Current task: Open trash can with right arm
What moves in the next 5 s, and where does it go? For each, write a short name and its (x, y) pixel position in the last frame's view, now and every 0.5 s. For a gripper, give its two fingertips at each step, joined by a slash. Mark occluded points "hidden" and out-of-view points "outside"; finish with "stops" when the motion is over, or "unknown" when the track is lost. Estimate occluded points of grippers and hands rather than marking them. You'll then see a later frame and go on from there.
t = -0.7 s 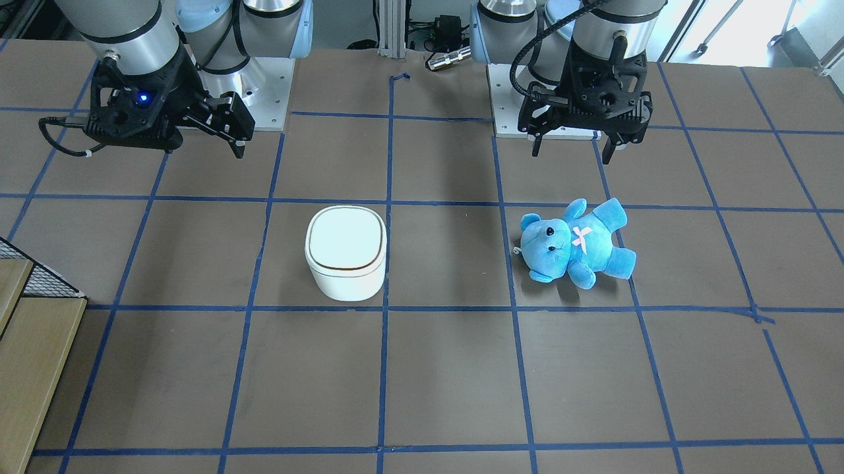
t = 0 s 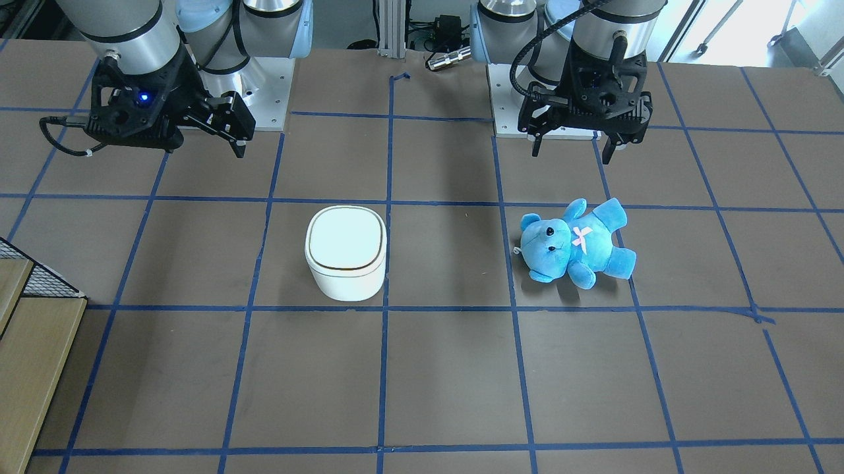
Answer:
robot's right gripper: outside outside outside outside outside outside outside outside outside outside (270, 40)/(269, 40)

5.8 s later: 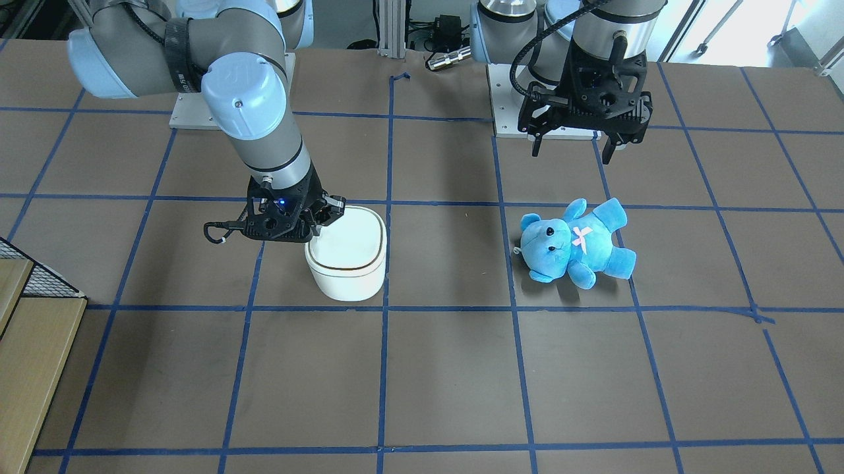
robot's right gripper: (277, 64)/(277, 64) (283, 65)/(283, 65) (282, 66)/(282, 66) (276, 60)/(267, 57) (267, 32)/(204, 10) outside outside outside stops

